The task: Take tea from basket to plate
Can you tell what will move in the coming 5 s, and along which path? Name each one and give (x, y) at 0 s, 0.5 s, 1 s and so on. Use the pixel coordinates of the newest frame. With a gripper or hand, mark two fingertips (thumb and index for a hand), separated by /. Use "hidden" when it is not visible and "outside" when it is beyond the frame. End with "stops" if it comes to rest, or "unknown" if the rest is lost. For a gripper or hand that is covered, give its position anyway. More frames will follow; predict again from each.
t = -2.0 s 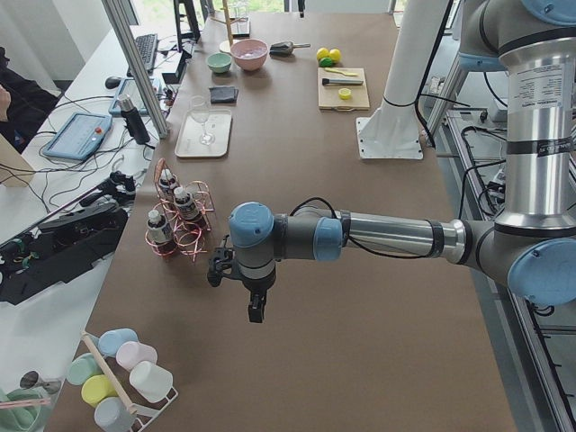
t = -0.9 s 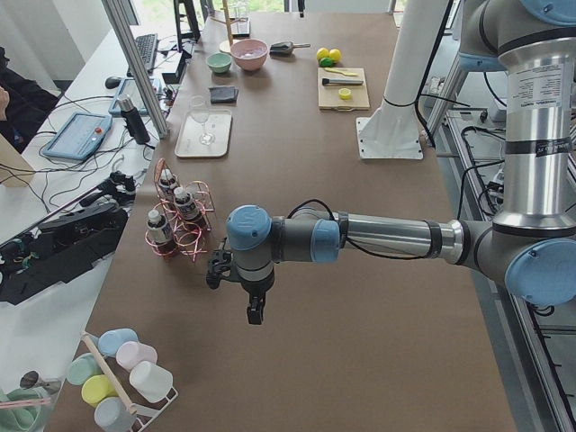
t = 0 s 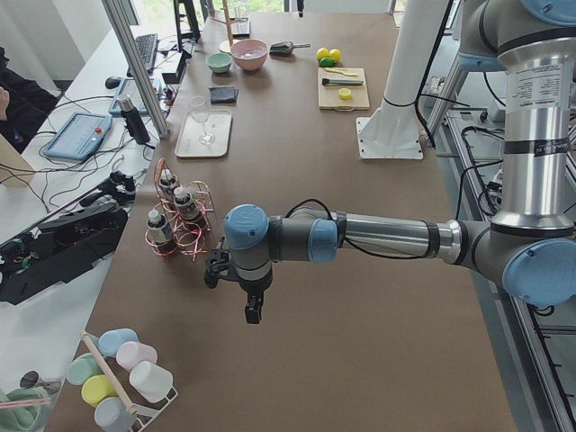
left gripper: (253, 323)/(255, 314) (252, 322)/(254, 313) (251, 321)/(253, 312) (250, 320)/(252, 311) (252, 321)/(254, 312) (237, 298)/(246, 284) (221, 274)/(238, 254) (206, 251)/(230, 225) (197, 218)/(225, 201) (188, 186)/(220, 177) (178, 156)/(214, 155)

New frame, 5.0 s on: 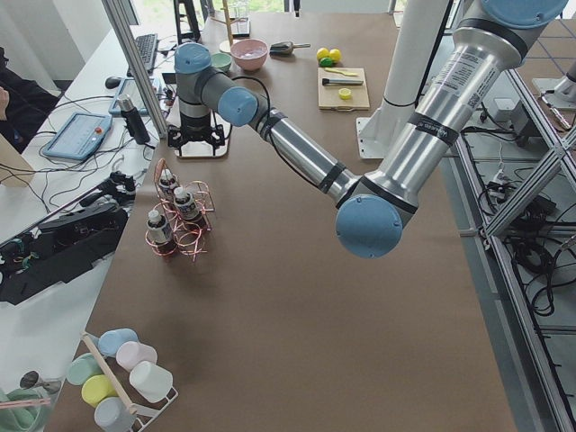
copper wire basket: (180, 219) (180, 219) (180, 219) (180, 219) (180, 219) (183, 215) (198, 196) (218, 176) (246, 154) (274, 132) (295, 119)
tea bottle with white cap: (172, 192) (172, 192) (172, 192) (172, 192) (172, 192) (174, 189) (186, 171) (203, 153) (231, 132) (258, 112) (280, 100)
tea bottle with white cap: (161, 233) (161, 233) (161, 233) (161, 233) (161, 233) (164, 230) (178, 213) (198, 194) (229, 171) (259, 147) (282, 132)
tea bottle with white cap: (189, 209) (189, 209) (189, 209) (189, 209) (189, 209) (192, 206) (209, 189) (229, 170) (255, 148) (282, 125) (303, 112)
left gripper: (179, 156)/(215, 155) (158, 160)/(194, 161) (139, 165)/(175, 167) (134, 171)/(170, 173) (141, 171)/(164, 172) (152, 166)/(161, 166) (169, 143)/(178, 143) (191, 121)/(200, 121) (226, 103)/(234, 103) (261, 85)/(268, 85) (285, 72)/(292, 72)
human hand: (4, 94)/(0, 88) (4, 94)/(0, 88) (4, 94)/(0, 88) (4, 94)/(0, 88) (4, 94)/(0, 88) (4, 94)/(0, 88) (4, 93)/(0, 88) (4, 91)/(1, 87) (6, 87)/(6, 86) (7, 82)/(11, 85) (5, 79)/(9, 84)

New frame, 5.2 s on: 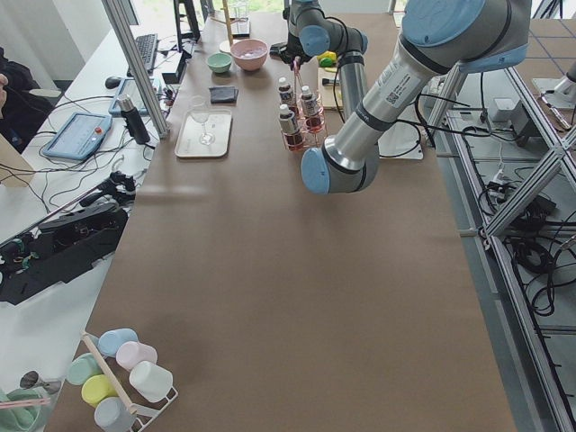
tea bottle with white cap: (288, 98) (287, 100) (287, 101) (286, 103) (286, 103) (286, 103) (286, 103) (286, 103) (283, 100) (265, 90) (248, 79)
right gripper: outside outside outside (272, 41)/(279, 36) (274, 56)/(280, 50) (276, 70)/(281, 64) (278, 79)/(283, 73) (280, 83)/(285, 78) (278, 85)/(282, 80) (261, 71)/(264, 67) (243, 58)/(246, 55)
human hand: (3, 78)/(6, 84) outside outside outside outside (14, 117)/(16, 123) (18, 117)/(20, 124) (24, 118)/(26, 126) (29, 119)/(31, 127) outside outside

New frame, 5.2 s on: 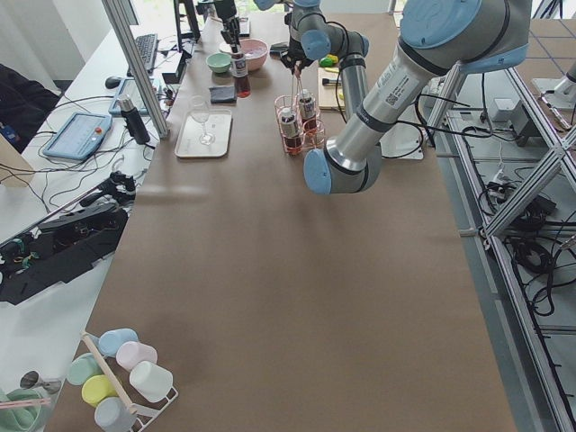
copper wire basket: (300, 119) (293, 120) (286, 121) (275, 132) (254, 164) (234, 196) (212, 217) (187, 218) (171, 219) (164, 222) (165, 228)
tea bottle with white cap: (240, 74) (229, 83) (217, 92) (209, 98) hidden hidden hidden hidden (207, 104) stops
tea bottle with white cap: (290, 131) (282, 134) (275, 138) (263, 151) (239, 186) (216, 220) (191, 242) (166, 243) (148, 244) (140, 245) (141, 250)
tea bottle with white cap: (308, 112) (302, 114) (296, 116) (285, 128) (264, 158) (243, 189) (221, 209) (198, 211) (182, 213) (176, 217) (176, 221)
left gripper: (293, 73)/(301, 73) (287, 76)/(295, 76) (281, 80)/(289, 80) (268, 92)/(275, 92) (238, 126)/(246, 126) (208, 160)/(217, 160) (179, 181)/(189, 181) (152, 181)/(162, 181) (135, 184)/(145, 184) (128, 191)/(138, 191) (129, 190)/(139, 190)
right gripper: (235, 52)/(238, 49) (223, 62)/(226, 59) (212, 72)/(214, 69) (207, 77)/(209, 73) (214, 70)/(217, 65) (222, 62)/(224, 57) (237, 51)/(239, 45) (265, 32)/(265, 27) (286, 19)/(286, 15) (300, 15)/(300, 11) (299, 13)/(299, 9)

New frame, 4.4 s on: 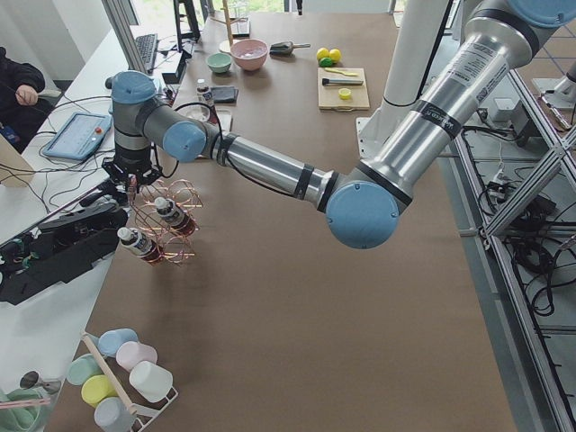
tea bottle with white cap: (140, 245) (141, 249) (141, 254) (144, 250) (147, 245) (150, 239) stops
left gripper: (128, 191)/(138, 191) (129, 190)/(139, 190) (130, 189)/(140, 189) (127, 188)/(145, 190) (123, 188)/(149, 190) (119, 187)/(154, 191) (125, 193)/(160, 191) (145, 223)/(172, 217) (176, 271)/(190, 263) (203, 314)/(206, 304) (211, 322)/(215, 313)
human hand: (18, 95)/(24, 104) (13, 91)/(19, 98) (8, 87)/(14, 93) (6, 87)/(10, 89) (4, 88)/(5, 86) (3, 88)/(0, 83) (3, 86)/(0, 80) (4, 86)/(0, 80) (4, 88)/(0, 83) stops

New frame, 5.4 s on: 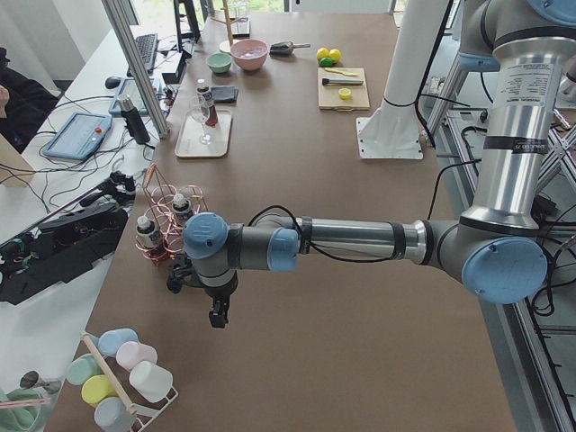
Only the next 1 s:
left gripper: (217, 328)/(221, 320) (225, 319)/(229, 312) (231, 312)/(236, 305)

